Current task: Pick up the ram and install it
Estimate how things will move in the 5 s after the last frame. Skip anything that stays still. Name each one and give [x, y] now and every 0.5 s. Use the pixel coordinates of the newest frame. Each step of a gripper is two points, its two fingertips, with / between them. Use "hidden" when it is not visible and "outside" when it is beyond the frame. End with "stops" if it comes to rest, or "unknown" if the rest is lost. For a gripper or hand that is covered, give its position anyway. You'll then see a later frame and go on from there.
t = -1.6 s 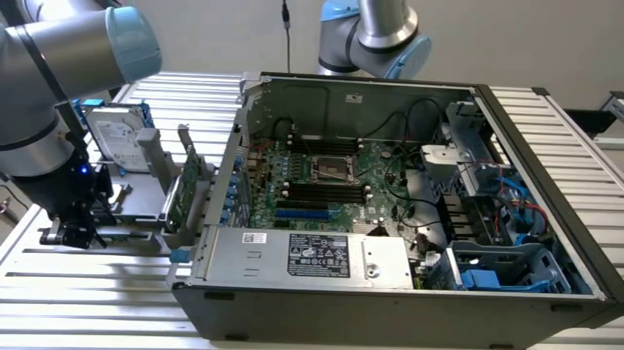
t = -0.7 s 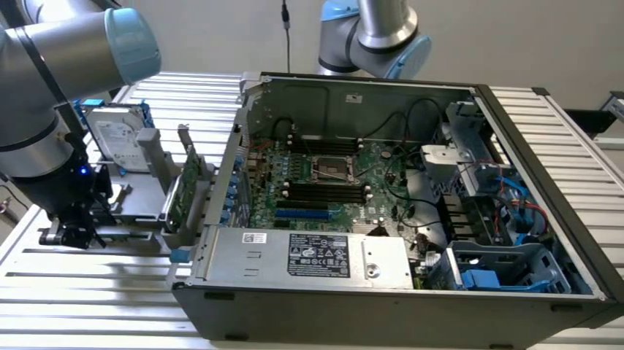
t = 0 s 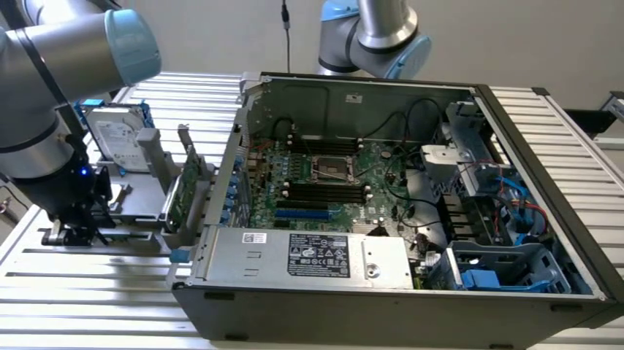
gripper: [107, 230]/[99, 246] [107, 232]/[101, 243] [107, 231]/[102, 242] [106, 235]/[105, 238] [106, 235]/[105, 237] [105, 235]/[104, 237] [105, 235]/[104, 237] [105, 235]/[103, 237] [104, 233]/[103, 235] [103, 231]/[102, 234] [101, 228]/[100, 231]

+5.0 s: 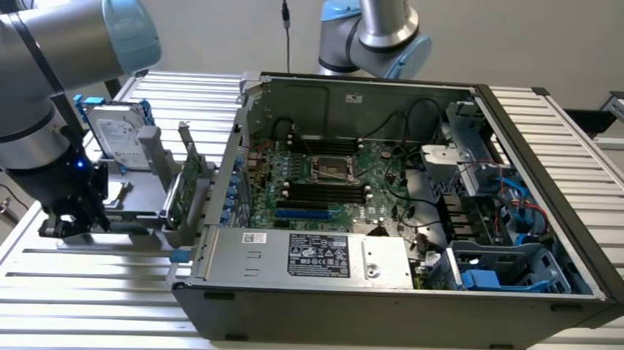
green RAM stick: [100, 227] [96, 220] [91, 213] [87, 206] [82, 199] [79, 190] [80, 181] [84, 172] [93, 164] [105, 155] [119, 147]
gripper: [101, 228]/[100, 231] [98, 223]/[97, 226] [92, 215]/[91, 217] [86, 206]/[84, 208] [81, 198]/[79, 200] [76, 188]/[74, 190] [75, 177]/[73, 179] [84, 168]/[82, 171] [96, 160]/[94, 162] [110, 151]/[108, 153] [124, 141]/[122, 143]

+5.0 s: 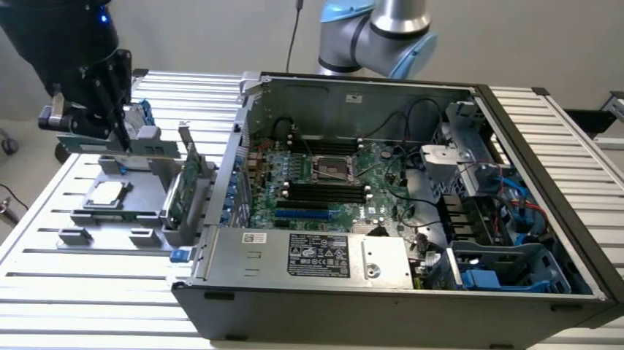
green RAM stick: [119, 147] [134, 137] [149, 128] [165, 123] [184, 122] [204, 123] [226, 123] [246, 124] [266, 126] [284, 126] [299, 126]
gripper: [124, 141]/[122, 143] [138, 131]/[137, 133] [153, 121]/[152, 124] [170, 117]/[169, 119] [189, 117]/[188, 119] [209, 117]/[208, 119] [230, 117]/[229, 119] [250, 119]/[249, 121] [270, 121]/[269, 124] [287, 123]/[287, 125] [300, 123]/[300, 125]

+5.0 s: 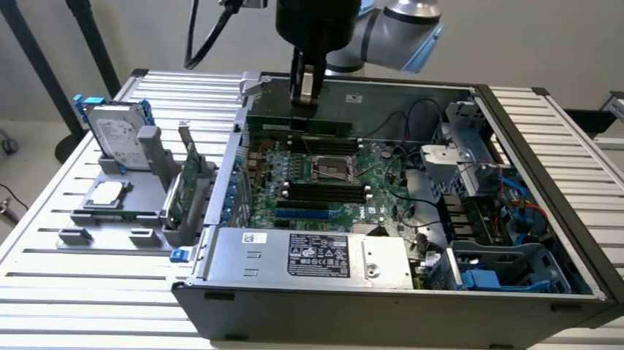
green RAM stick: [299, 126] [311, 125] [320, 122] [324, 116] [326, 114] [328, 113] [330, 116] [331, 118] stops
gripper: [300, 123]/[300, 125] [313, 123]/[313, 125] [322, 120]/[322, 122] [325, 115]/[325, 117] [325, 112]/[325, 113] [327, 113]/[327, 115] [329, 116]/[329, 118] [332, 120]/[332, 121] stops

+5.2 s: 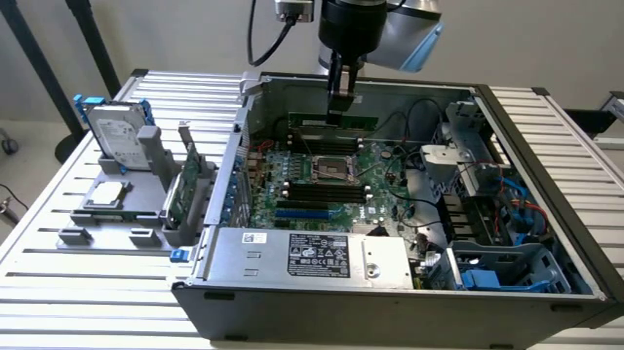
green RAM stick: [333, 122] [333, 126] [333, 132] [333, 141] [332, 149] [331, 154] [331, 159] [330, 163] [330, 166] [329, 170] [329, 174]
gripper: [333, 121]/[333, 123] [333, 123]/[333, 125] [333, 132]/[333, 133] [333, 141]/[333, 143] [333, 150]/[333, 151] [331, 154]/[331, 156] [331, 159]/[330, 160] [330, 163]/[330, 165] [330, 167]/[329, 169] [329, 171]/[329, 173] [329, 175]/[329, 177]

